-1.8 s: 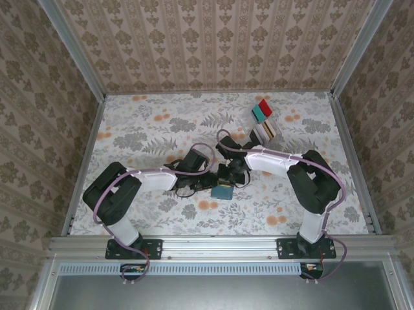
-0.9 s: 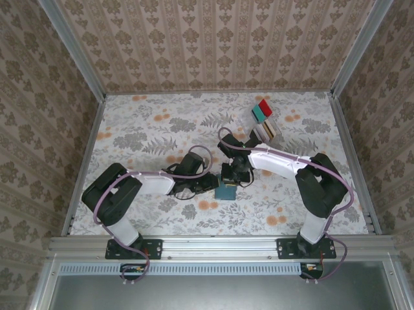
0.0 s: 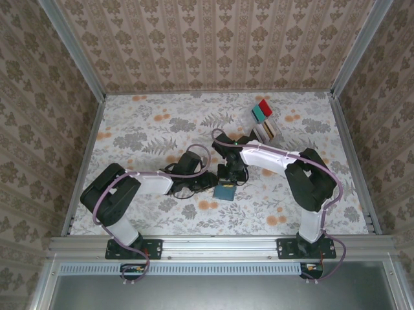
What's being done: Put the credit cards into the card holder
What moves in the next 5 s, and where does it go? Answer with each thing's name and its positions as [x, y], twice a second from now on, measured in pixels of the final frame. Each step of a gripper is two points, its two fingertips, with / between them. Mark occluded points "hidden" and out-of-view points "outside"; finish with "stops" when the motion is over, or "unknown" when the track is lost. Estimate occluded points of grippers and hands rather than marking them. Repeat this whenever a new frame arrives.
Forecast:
robot's right gripper: [226, 185]/[226, 185] [226, 186]/[226, 186] [226, 184]/[227, 184] [226, 185]/[226, 185] [225, 186]/[226, 186] [224, 186]/[225, 186] [226, 183]/[226, 183] [224, 182]/[227, 183] [227, 174]/[228, 174] [231, 182]/[231, 182] [233, 183]/[233, 183]

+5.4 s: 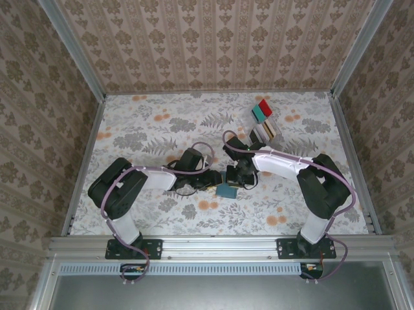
robot's left gripper: [217, 185]/[222, 182] [218, 185]/[222, 184] [218, 185]/[222, 184] [218, 185]/[223, 183] [207, 186]/[212, 183] [206, 186]/[211, 182] [206, 185]/[212, 182] [214, 184]/[219, 182] [217, 184]/[221, 182] stops

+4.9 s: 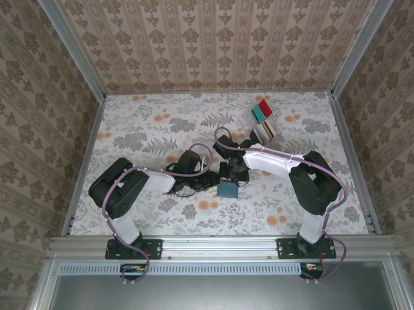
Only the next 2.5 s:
robot's left gripper: [218, 184]/[221, 183] [218, 184]/[221, 183] [218, 184]/[221, 183] [218, 184]/[221, 182] [184, 167]/[200, 163] [114, 159]/[137, 152]
robot's right gripper: [228, 181]/[228, 181] [228, 182]/[229, 182] [228, 183]/[228, 183] [227, 182]/[228, 183] [253, 147]/[270, 151] [279, 150]/[299, 150]

